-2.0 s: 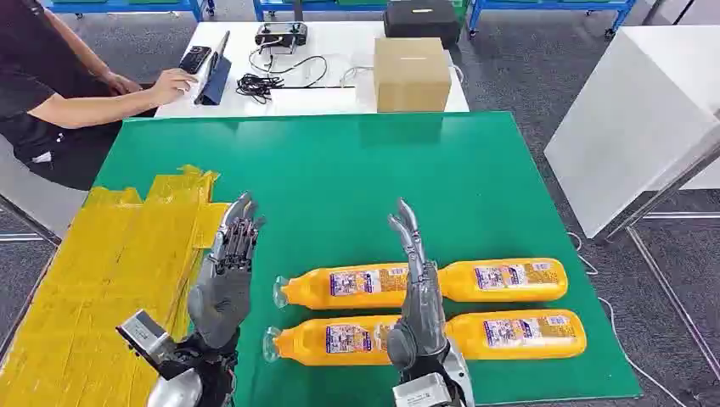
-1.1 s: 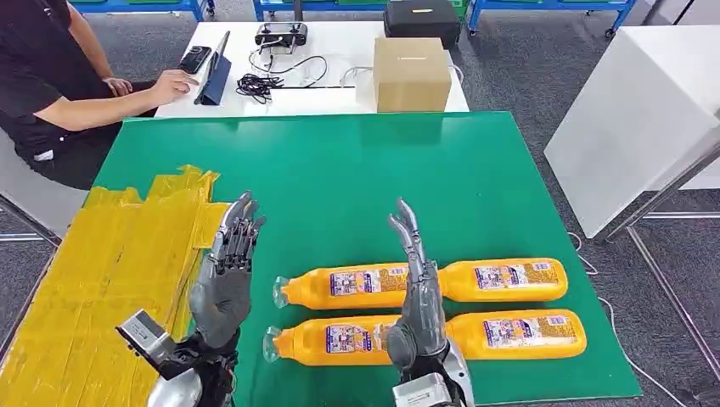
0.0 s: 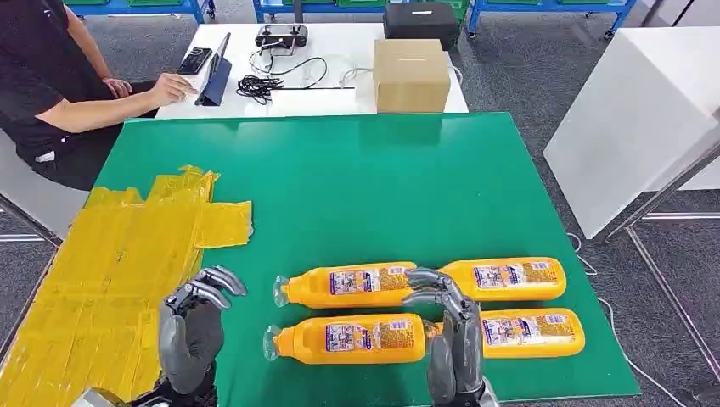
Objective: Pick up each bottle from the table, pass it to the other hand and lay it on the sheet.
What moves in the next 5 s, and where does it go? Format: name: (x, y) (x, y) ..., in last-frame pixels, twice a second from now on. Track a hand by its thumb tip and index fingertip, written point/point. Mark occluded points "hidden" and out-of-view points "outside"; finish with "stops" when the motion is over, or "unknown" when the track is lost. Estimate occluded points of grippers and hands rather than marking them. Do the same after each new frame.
orange bottle: (349, 340) (349, 340) (349, 340) (349, 340) (349, 340) (349, 340) (348, 336) (343, 322) (336, 322) (336, 283) (333, 264)
orange bottle: (351, 286) (351, 286) (351, 286) (351, 286) (351, 286) (351, 286) (350, 281) (339, 261) stops
left robot hand: (180, 320)/(228, 305) (138, 341)/(195, 247) (117, 349)/(177, 225) (111, 350)/(171, 227) (108, 350)/(170, 227) (109, 350)/(173, 227) (107, 350)/(174, 224) (111, 341)/(177, 220) (114, 320)/(164, 228) (165, 307)/(186, 241) (221, 305)/(202, 246)
right robot hand: (439, 337)/(404, 300) (374, 356)/(384, 289) (354, 370)/(376, 292) (364, 380)/(376, 303) (376, 380)/(385, 307) (377, 374)/(391, 300) (377, 362)/(388, 293) (374, 346)/(371, 295) (377, 350)/(374, 301) (362, 336)/(381, 274) (354, 318)/(378, 257)
human hand on the left: (178, 79)/(196, 88) (178, 78)/(193, 87) (178, 78)/(192, 87) (178, 79)/(192, 87) (126, 136)/(130, 147) (115, 149)/(117, 159) stops
human hand on the right: (116, 92)/(132, 91) (117, 92)/(132, 91) (104, 85)/(117, 86) (82, 72)/(92, 77) (77, 69)/(87, 76) (77, 69)/(88, 76) (79, 71)/(89, 78) (71, 70)/(80, 75) (73, 69)/(82, 75) (78, 70)/(88, 77) (81, 72)/(91, 77)

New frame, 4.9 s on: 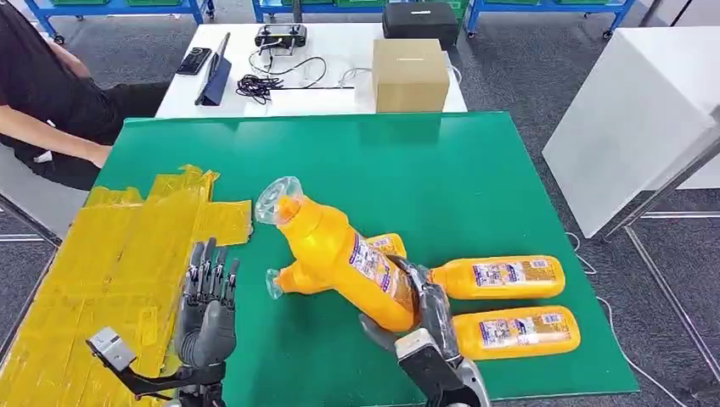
orange bottle: (344, 262) (288, 270) (260, 284) (237, 299) (214, 314) (189, 293) (162, 271) (166, 250) (192, 230) (217, 210) (217, 213)
left robot hand: (215, 304)/(199, 243) (245, 309)/(214, 260) (243, 313)/(214, 267) (237, 317)/(212, 273) (231, 320)/(209, 279) (234, 293)/(163, 274) (196, 282)/(164, 244) (191, 276)/(176, 228) (210, 272)/(193, 221) (229, 269)/(210, 215) (234, 264)/(210, 210)
right robot hand: (361, 317)/(389, 257) (327, 322)/(335, 257) (308, 332)/(307, 267) (291, 342)/(283, 277) (273, 352)/(259, 288) (314, 338)/(324, 263) (370, 297)/(377, 224) (390, 279)/(395, 210) (383, 278)/(389, 214) (377, 277)/(382, 217) (372, 280)/(375, 224)
human hand on the left: (115, 148)/(116, 160) (115, 148)/(116, 160) (115, 148)/(116, 160) (115, 148)/(116, 160) (115, 148)/(116, 160) (115, 148)/(116, 160) (115, 148)/(116, 160) (115, 148)/(116, 159) (115, 148)/(116, 159) (115, 147)/(116, 159) (114, 125)/(119, 133)

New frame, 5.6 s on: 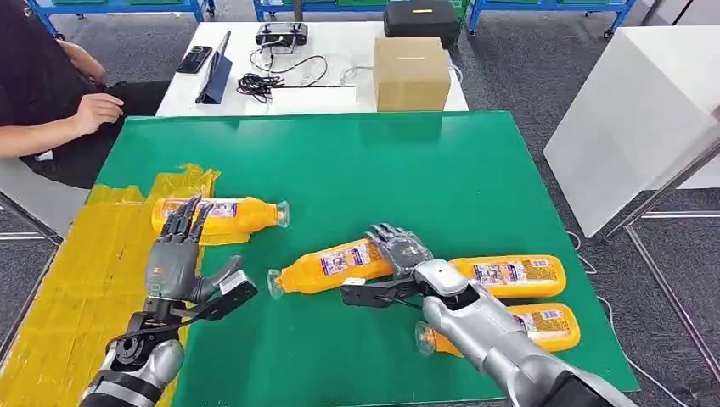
orange bottle: (217, 216) (205, 193) (193, 170) (165, 99) (175, 93) stops
orange bottle: (341, 264) (336, 265) (331, 266) (327, 247) (334, 211) (306, 208) (228, 228) (193, 263) (179, 293) (178, 297) (172, 291)
left robot hand: (238, 257)/(210, 203) (237, 259)/(210, 197) (236, 261)/(210, 191) (175, 270)/(180, 208) (163, 278)/(132, 234) (205, 283)/(157, 232) (223, 282)/(171, 236) (208, 292)/(155, 236) (209, 299)/(162, 229) (209, 305)/(173, 254) (209, 297)/(163, 258)
right robot hand: (366, 283)/(367, 233) (362, 283)/(364, 236) (358, 282)/(361, 239) (360, 278)/(367, 230) (359, 259)/(374, 202) (337, 256)/(350, 199) (295, 275)/(287, 209) (266, 306)/(252, 237) (253, 327)/(238, 263) (249, 328)/(232, 265) (260, 338)/(242, 267)
human hand on the left: (112, 98)/(124, 103) (132, 134)/(146, 147) (152, 171)/(168, 190) (161, 119)/(184, 128) (151, 85)/(160, 98) (118, 134)/(119, 144) (112, 147)/(115, 157) stops

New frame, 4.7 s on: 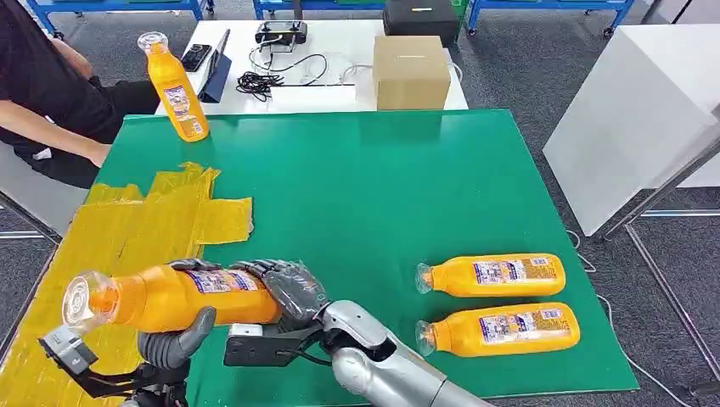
orange bottle: (178, 298) (167, 286) (148, 291) (157, 301) (167, 304) (162, 308) (160, 345) (172, 299) (182, 231) (135, 143) (127, 97)
left robot hand: (209, 308)/(178, 264) (208, 290)/(154, 254) (183, 307)/(152, 260) (183, 325)/(178, 272) (199, 326)/(190, 266) (201, 324)/(184, 266) (189, 317)/(170, 259) (180, 316)/(162, 253) (178, 317)/(162, 251) (180, 316)/(166, 249) (182, 305)/(171, 236)
right robot hand: (248, 328)/(229, 265) (268, 344)/(250, 268) (315, 343)/(309, 262) (391, 348)/(393, 264) (468, 359)/(468, 275) (517, 367)/(521, 290) (526, 380)/(532, 308) (519, 382)/(525, 313) (508, 372)/(519, 306) (503, 362)/(516, 299) (501, 352)/(516, 301)
human hand on the left: (112, 147)/(115, 157) (112, 147)/(115, 157) (112, 147)/(115, 157) (116, 148)/(117, 159) (119, 149)/(120, 160) (107, 135)/(115, 146) (107, 199)/(111, 220) (137, 215)/(131, 233) (154, 194)/(155, 220) (133, 143)/(149, 162) (120, 110)/(148, 116)
human hand on the right: (82, 72)/(92, 78) (82, 72)/(92, 78) (82, 72)/(92, 78) (87, 73)/(97, 80) (93, 76)/(103, 83) (97, 78)/(108, 87) (101, 80)/(113, 87) (100, 83)/(117, 92) (99, 83)/(116, 91) (88, 71)/(99, 79) (79, 68)/(89, 75)

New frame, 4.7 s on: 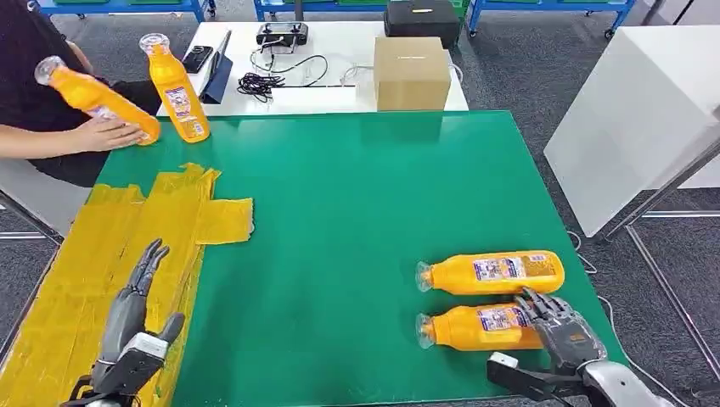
orange bottle: (101, 103) (135, 94) (137, 91) stops
orange bottle: (501, 327) (491, 322) (454, 297) (456, 246) (369, 193) (295, 227) (244, 270) (219, 286) (216, 285) (207, 273) (189, 269)
left robot hand: (180, 315)/(168, 247) (183, 305)/(178, 237) (192, 321)/(200, 256) (216, 324)/(199, 254) (263, 309)/(240, 234) (266, 301)/(238, 232) (253, 301)/(226, 228) (247, 300)/(221, 238) (246, 300)/(222, 252) (230, 295)/(207, 244) (205, 298)/(202, 242)
right robot hand: (503, 359)/(515, 298) (493, 349)/(506, 300) (459, 336)/(467, 280) (446, 290)/(481, 242) (377, 243)/(399, 187) (332, 273)/(324, 210) (290, 303)/(278, 249) (270, 313)/(254, 261) (268, 313)/(250, 259) (302, 302)/(298, 234) (364, 278)/(372, 202)
human hand on the left: (117, 119)/(140, 127) (122, 105)/(148, 114) (121, 107)/(133, 126) (114, 145)/(115, 157) stops

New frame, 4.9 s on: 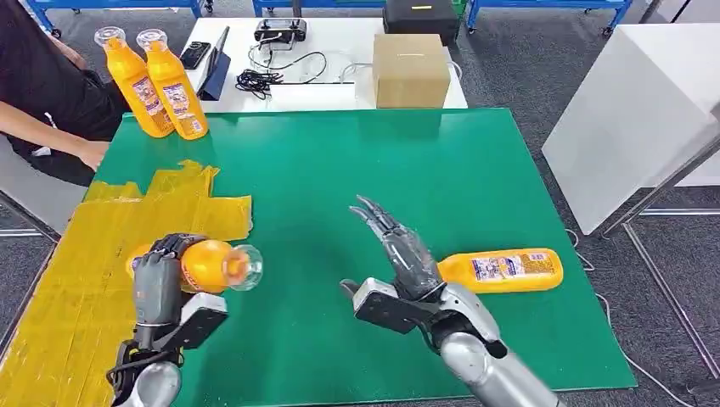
orange bottle: (135, 88) (143, 87) (150, 90) (146, 86) (144, 84) (142, 84) (141, 86) (144, 88) (148, 88) stops
orange bottle: (191, 265) (179, 283) (179, 279) (182, 278) (183, 278) (182, 246) (100, 140) (108, 94) (117, 87) stops
orange bottle: (492, 271) (495, 272) (496, 272) (496, 271) (496, 271) (495, 271) (491, 268) (480, 267) (390, 259) (301, 247) (276, 249)
left robot hand: (202, 295)/(200, 237) (214, 309)/(207, 260) (225, 295)/(207, 236) (206, 283)/(196, 226) (182, 279)/(182, 215) (179, 281)/(180, 211) (182, 282)/(184, 212) (174, 279)/(185, 213) (208, 296)/(198, 229) (251, 314)/(214, 244) (272, 311)/(224, 237)
right robot hand: (342, 283)/(350, 207) (453, 259)/(460, 181) (521, 239)/(516, 174) (538, 259)/(542, 204) (533, 281)/(548, 234) (506, 288)/(519, 240) (492, 286)/(507, 244) (480, 286)/(497, 248) (409, 289)/(413, 235) (337, 289)/(329, 219) (315, 287)/(306, 223)
human hand on the left: (110, 145)/(111, 157) (116, 144)/(117, 156) (122, 144)/(122, 156) (119, 159)/(122, 174) (145, 199)/(142, 221) (158, 213)/(148, 246) (97, 153)/(109, 173) (110, 113)/(126, 129) (115, 126)/(123, 140) (112, 145)/(113, 157) (111, 145)/(112, 157)
human hand on the right: (75, 63)/(85, 70) (85, 63)/(96, 70) (90, 67)/(100, 74) (92, 68)/(102, 75) (95, 69)/(105, 75) (95, 70)/(105, 77) (98, 72)/(108, 78) (88, 63)/(98, 72) (87, 65)/(97, 74) stops

